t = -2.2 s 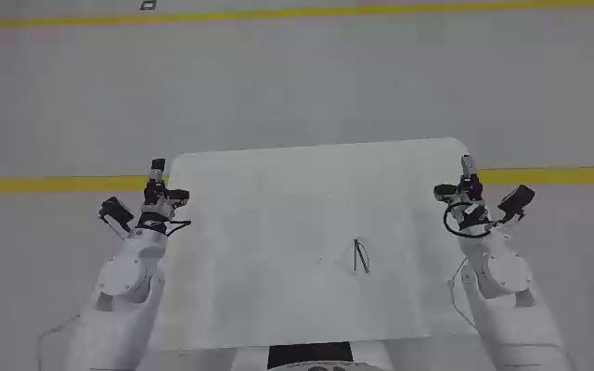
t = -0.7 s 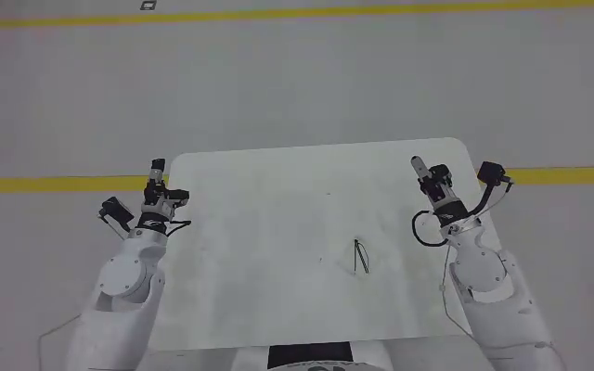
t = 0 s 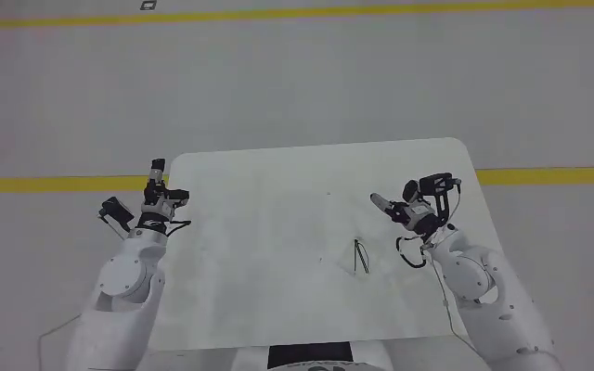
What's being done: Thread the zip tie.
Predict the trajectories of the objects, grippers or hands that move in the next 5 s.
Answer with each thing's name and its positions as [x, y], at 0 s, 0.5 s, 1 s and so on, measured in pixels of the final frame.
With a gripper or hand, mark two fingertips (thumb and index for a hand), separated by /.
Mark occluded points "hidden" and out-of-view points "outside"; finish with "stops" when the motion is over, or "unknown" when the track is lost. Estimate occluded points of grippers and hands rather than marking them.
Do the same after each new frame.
robot's right gripper: [369, 198]/[408, 186] [349, 231]/[388, 201] [348, 241]/[385, 206] [346, 256]/[380, 217] [342, 276]/[374, 236] [340, 275]/[374, 239] [334, 275]/[372, 244] [332, 274]/[371, 244] [338, 270]/[377, 242] [348, 265]/[366, 252] [349, 265]/[365, 254]

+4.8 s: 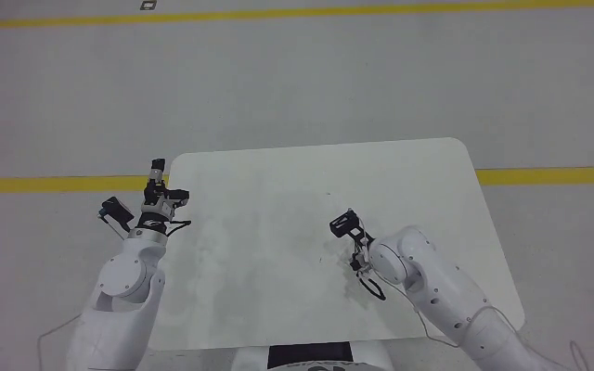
black zip tie: [355, 255] [355, 255] [355, 255] [355, 255] [354, 255] [353, 254] [350, 251] [347, 251] [332, 244] [329, 239] [330, 237]
robot's right gripper: [348, 265]/[366, 253] [351, 263]/[362, 256] [350, 266]/[361, 258] [350, 266]/[362, 258] [355, 260]/[356, 260] [356, 256]/[356, 256] [351, 253]/[351, 253] [347, 253]/[347, 253] [330, 244]/[330, 244] [325, 240]/[326, 240] [328, 236]/[328, 236]

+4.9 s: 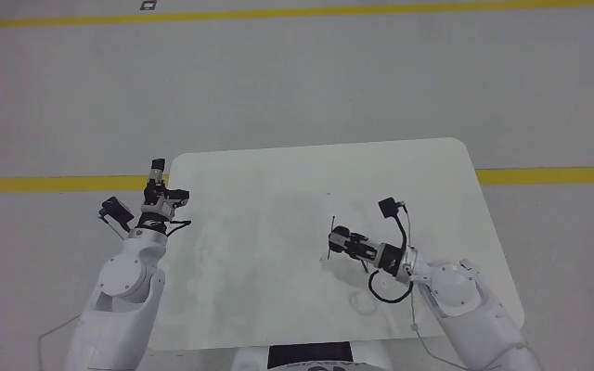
black zip tie: [330, 237] [330, 235] [324, 226] [319, 224] [313, 224] stops
robot's left gripper: [180, 195]/[158, 163] [180, 195]/[158, 163] [224, 202]/[212, 172] [244, 214]/[235, 187] [266, 232]/[263, 210] [277, 237]/[277, 216] [286, 241]/[288, 223] [290, 241]/[291, 222] [293, 241]/[295, 226] [299, 239]/[301, 232] [300, 236]/[300, 236]
robot's right gripper: [328, 237]/[328, 237] [328, 233]/[328, 233] [322, 224]/[322, 224] [317, 222]/[318, 222] [311, 223]/[311, 223] stops

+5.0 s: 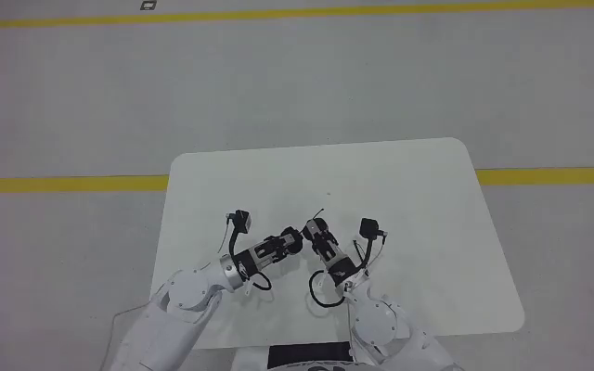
black zip tie: [309, 224] [304, 226] [300, 232] [285, 245] [273, 262] [277, 273] [280, 279] [280, 277] stops
human hand: outside outside outside outside [139, 116]/[140, 125] [237, 86]/[235, 94] [348, 61]/[344, 69] [479, 44]/[472, 53] [558, 33]/[548, 43] outside outside
robot's left gripper: [300, 236]/[300, 236] [296, 238]/[296, 237] [289, 241]/[289, 241] [262, 261]/[262, 261] [262, 273]/[262, 273] [264, 278]/[264, 278] [270, 283]/[270, 283] [268, 282]/[268, 282] stops
robot's right gripper: [308, 221]/[308, 221] [309, 216]/[318, 223] [309, 218]/[326, 229] [310, 234]/[315, 247] [309, 244]/[306, 260] [310, 247]/[301, 268] [308, 248]/[299, 271] [311, 253]/[299, 275] [304, 261]/[298, 273] [303, 263]/[299, 272] [304, 263]/[301, 268]

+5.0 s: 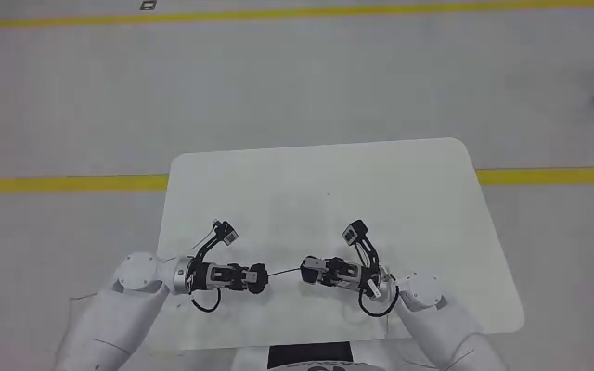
robot's left gripper: [267, 279]/[267, 279] [267, 280]/[267, 279] [267, 278]/[267, 278] [267, 279]/[267, 279] [267, 279]/[267, 279] [267, 282]/[262, 273] [265, 283]/[257, 271] [278, 279]/[263, 262] [281, 281]/[269, 263] [281, 282]/[270, 265] [285, 284]/[275, 268]
robot's right gripper: [304, 263]/[301, 268] [304, 263]/[302, 267] [302, 266]/[301, 269] [302, 267]/[301, 268] [302, 268]/[301, 268] [306, 259]/[306, 259] [306, 255]/[306, 256] [296, 264]/[295, 264] [291, 265]/[291, 265] stops

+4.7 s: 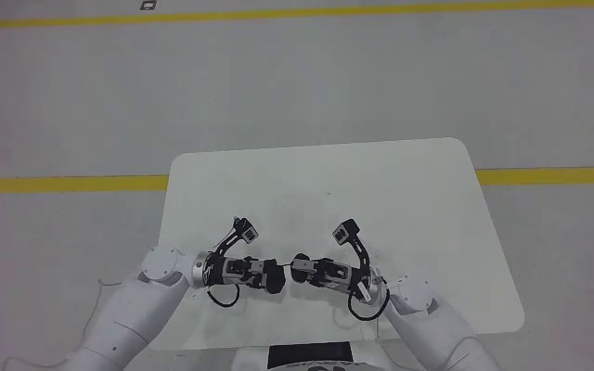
robot's left gripper: [283, 282]/[272, 266] [285, 283]/[276, 268] [285, 280]/[280, 270] [286, 278]/[282, 269] [287, 275]/[285, 269] [286, 272]/[284, 268] [286, 272]/[285, 269] stops
robot's right gripper: [291, 265]/[290, 265] [288, 269]/[287, 269] [290, 270]/[290, 270] [294, 261]/[294, 262] [292, 264]/[292, 264] [290, 268]/[290, 268] [289, 270]/[289, 270] [288, 272]/[288, 272] [288, 272]/[288, 272] [293, 264]/[292, 270] [307, 257]/[302, 272]

